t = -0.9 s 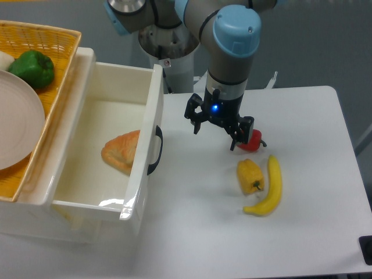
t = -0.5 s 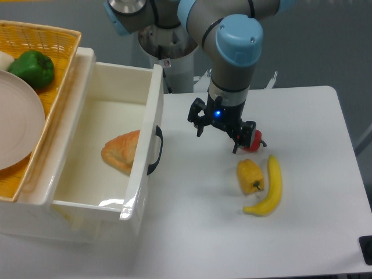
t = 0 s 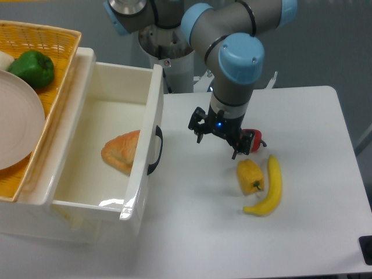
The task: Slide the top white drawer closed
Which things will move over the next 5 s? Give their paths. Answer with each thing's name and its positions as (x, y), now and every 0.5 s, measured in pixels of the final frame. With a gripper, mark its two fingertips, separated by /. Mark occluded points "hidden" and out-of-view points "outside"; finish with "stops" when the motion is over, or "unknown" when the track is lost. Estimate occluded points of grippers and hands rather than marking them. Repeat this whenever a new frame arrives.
white drawer with black handle: (108, 143) (108, 143) (108, 143) (108, 143) (108, 143) (108, 143) (107, 143) (101, 142) (91, 141) (77, 139) (67, 137)
orange triangular bread: (124, 152) (124, 152) (124, 152) (124, 152) (124, 152) (124, 152) (123, 152) (117, 151) (108, 150) (96, 148) (86, 146)
gripper: (232, 155)/(200, 140) (231, 159)/(198, 148) (231, 158)/(198, 152) (227, 162)/(194, 156) (218, 166)/(186, 162) (209, 165)/(177, 160) (203, 166)/(172, 161) (198, 167)/(166, 161) (190, 168)/(158, 161) (176, 168)/(145, 159) (165, 169)/(134, 159)

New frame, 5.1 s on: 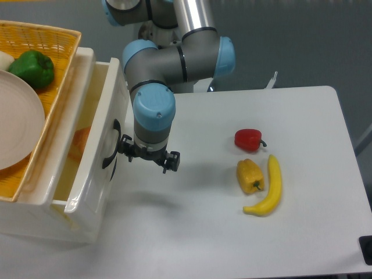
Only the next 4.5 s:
white drawer with black handle: (65, 137) (58, 136) (54, 135) stops
gripper: (163, 169)/(132, 159) (158, 169)/(126, 157) (154, 168)/(123, 157) (153, 168)/(122, 156) (153, 167)/(121, 156) (152, 167)/(121, 155) (160, 169)/(128, 158) (188, 169)/(156, 157) (220, 164)/(191, 148) (253, 157)/(225, 140)

